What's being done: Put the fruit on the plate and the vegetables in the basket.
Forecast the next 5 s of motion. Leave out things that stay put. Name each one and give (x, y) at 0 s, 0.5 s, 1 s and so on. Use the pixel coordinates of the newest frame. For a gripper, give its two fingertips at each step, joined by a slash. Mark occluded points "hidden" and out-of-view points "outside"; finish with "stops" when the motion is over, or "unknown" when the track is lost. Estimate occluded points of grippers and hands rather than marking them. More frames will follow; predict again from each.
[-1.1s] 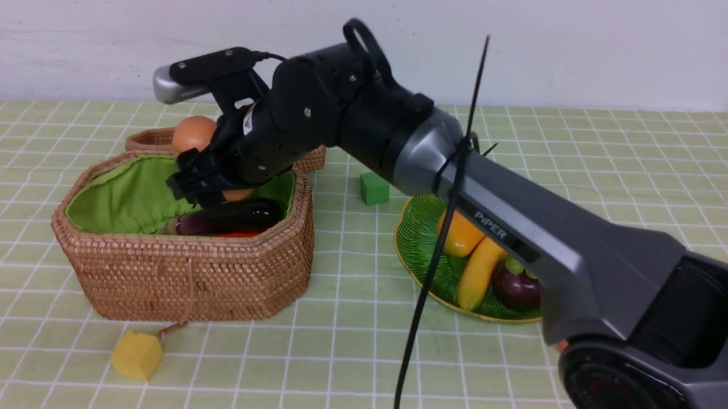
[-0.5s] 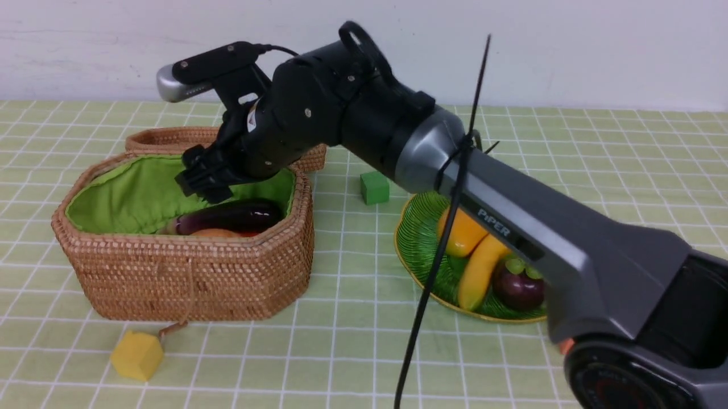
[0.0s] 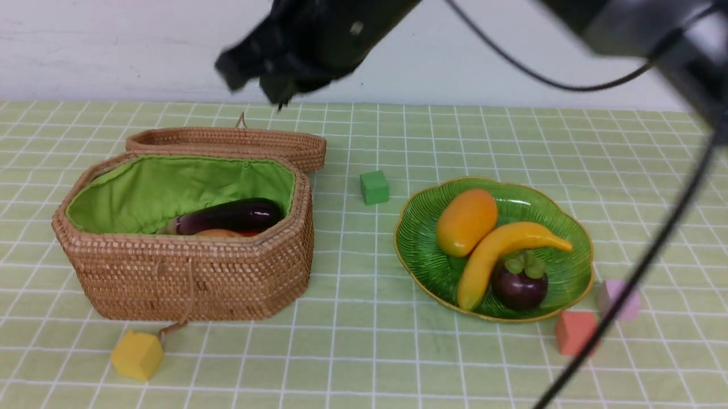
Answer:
robot's left gripper: outside (54, 339)/(54, 339) (49, 343)/(49, 343) (47, 344)/(48, 344) (47, 344)/(48, 345) (46, 344)/(48, 345) (46, 344)/(48, 345) (45, 344)/(49, 345) (46, 345)/(49, 346) (47, 364)/(47, 364) outside
robot's right gripper: (272, 90)/(276, 89) (505, 209)/(507, 208) (630, 361)/(633, 359) (651, 329)/(655, 327) outside outside stops

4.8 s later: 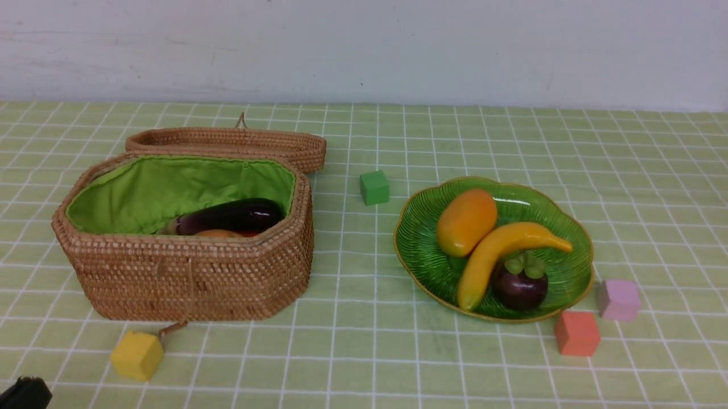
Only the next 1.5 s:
robot's left gripper: (43, 390)/(43, 390) outside stops

